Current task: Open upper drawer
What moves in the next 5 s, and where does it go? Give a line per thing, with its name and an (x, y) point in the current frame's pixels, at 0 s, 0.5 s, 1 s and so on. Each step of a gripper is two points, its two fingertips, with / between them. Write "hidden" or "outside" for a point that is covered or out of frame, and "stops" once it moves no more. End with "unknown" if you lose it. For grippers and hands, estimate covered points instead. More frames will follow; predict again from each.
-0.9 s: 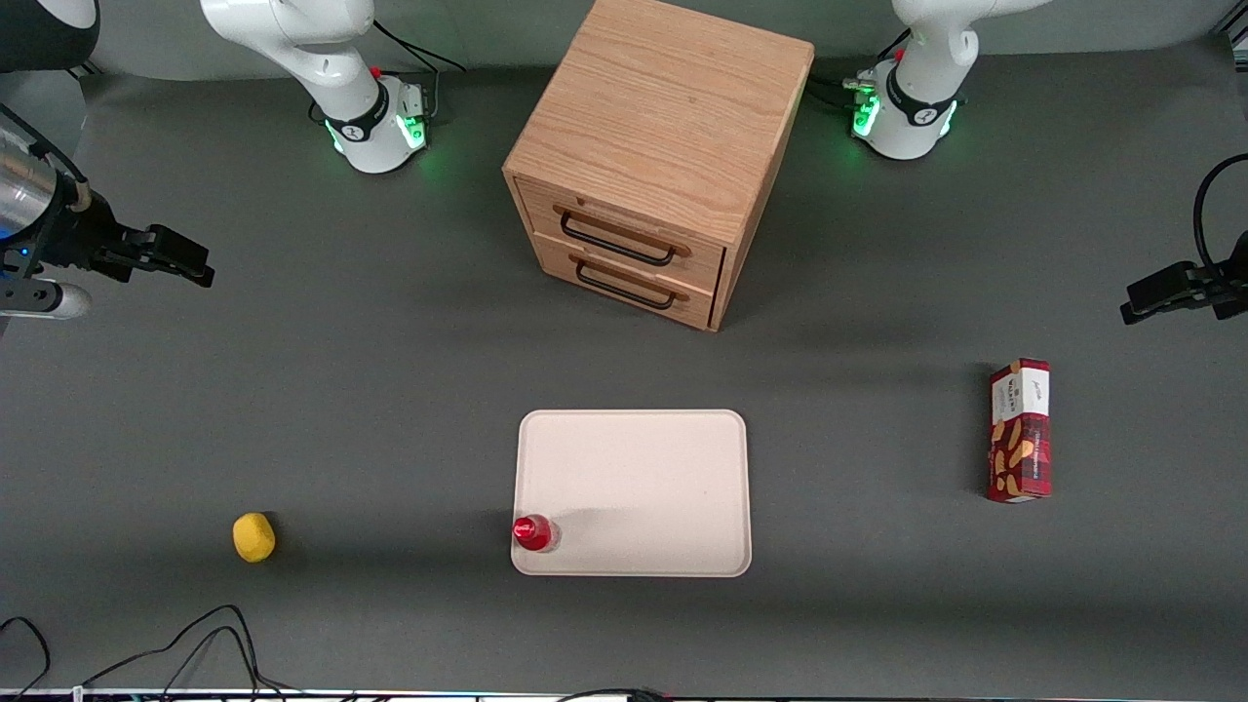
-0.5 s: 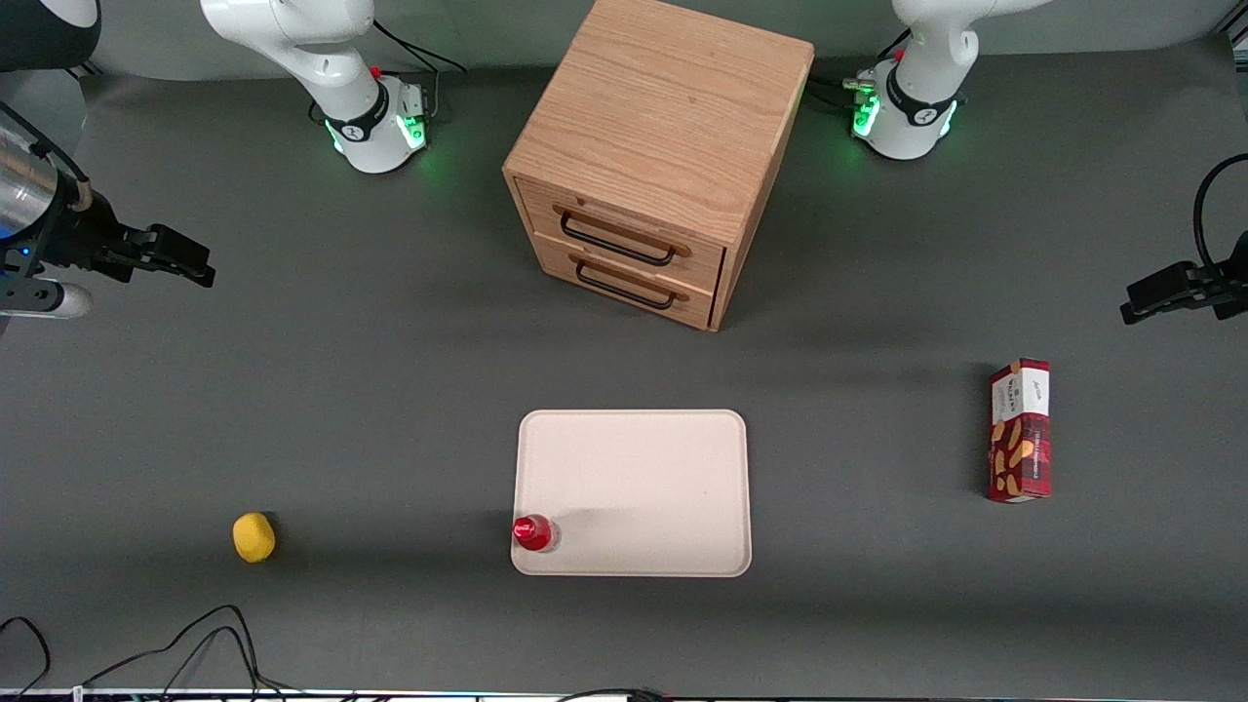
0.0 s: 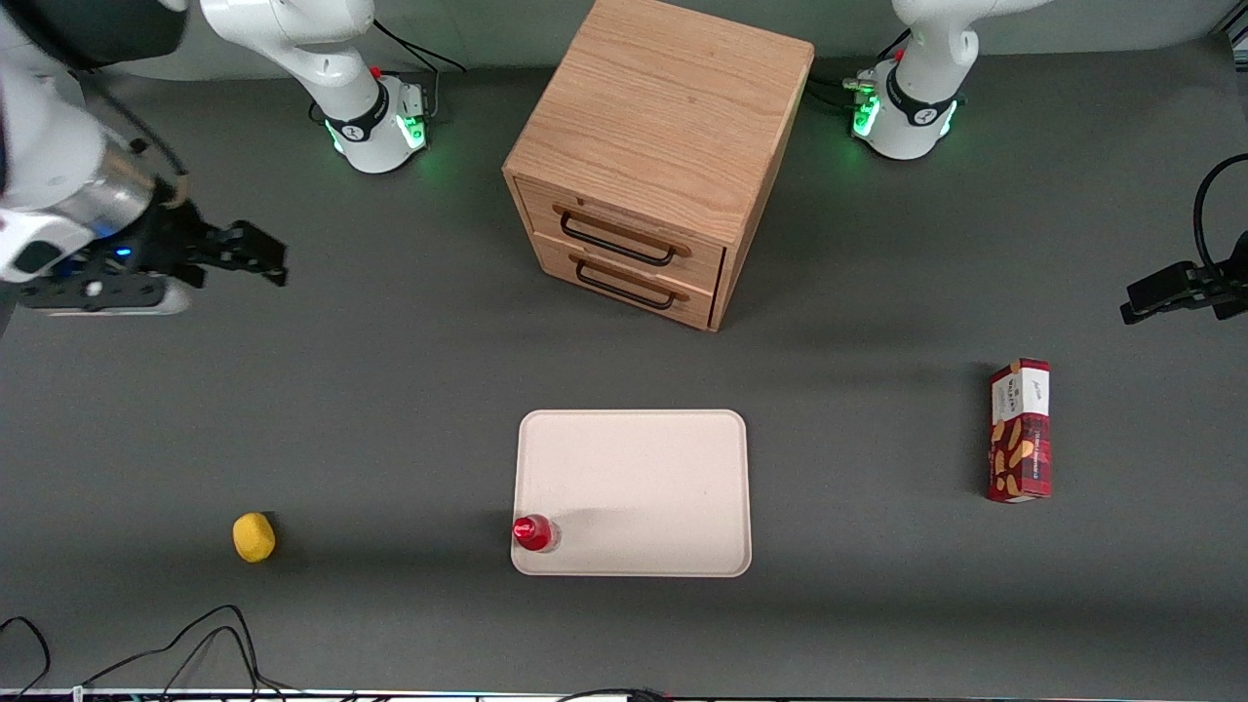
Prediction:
wooden upper drawer: (649, 170) (649, 170) (649, 170) (649, 170) (649, 170) (649, 170) (649, 170) (649, 170) (649, 170) (646, 178) (637, 198)
gripper: (207, 279)/(283, 277) (380, 258)/(452, 233) (499, 249)/(551, 195) (556, 262)/(585, 198) (574, 265)/(596, 202) (585, 277)/(604, 217) (589, 288)/(607, 230) (595, 299)/(613, 240) (595, 302)/(612, 245) (585, 317)/(602, 260) (578, 337)/(596, 280)

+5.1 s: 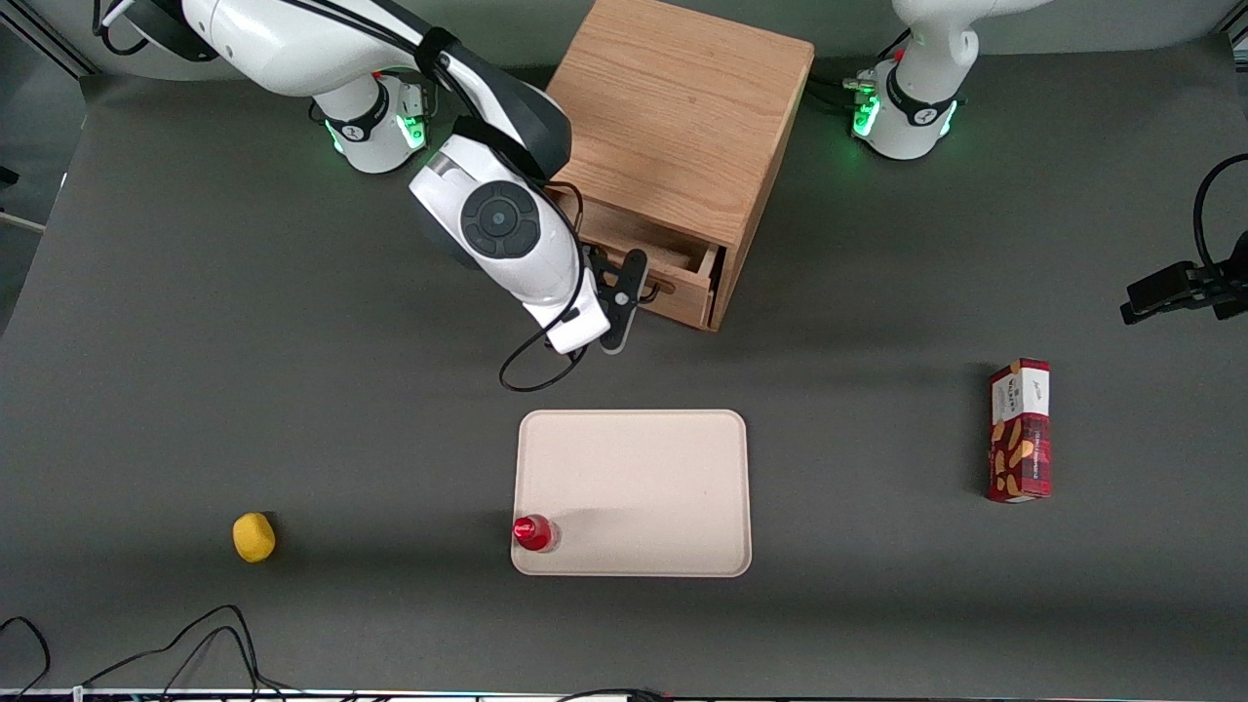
wooden upper drawer: (636, 201) (627, 221) (620, 236) (612, 254) (604, 273) (598, 287) (595, 294) stops
gripper: (577, 340)/(595, 283) (567, 365)/(587, 307) (559, 383)/(579, 325) (546, 403)/(567, 345) (531, 426)/(553, 367) (520, 442)/(544, 382) (519, 448)/(544, 388) (514, 457)/(541, 395) (404, 462)/(454, 396) (221, 370)/(291, 326) (184, 289)/(255, 289)

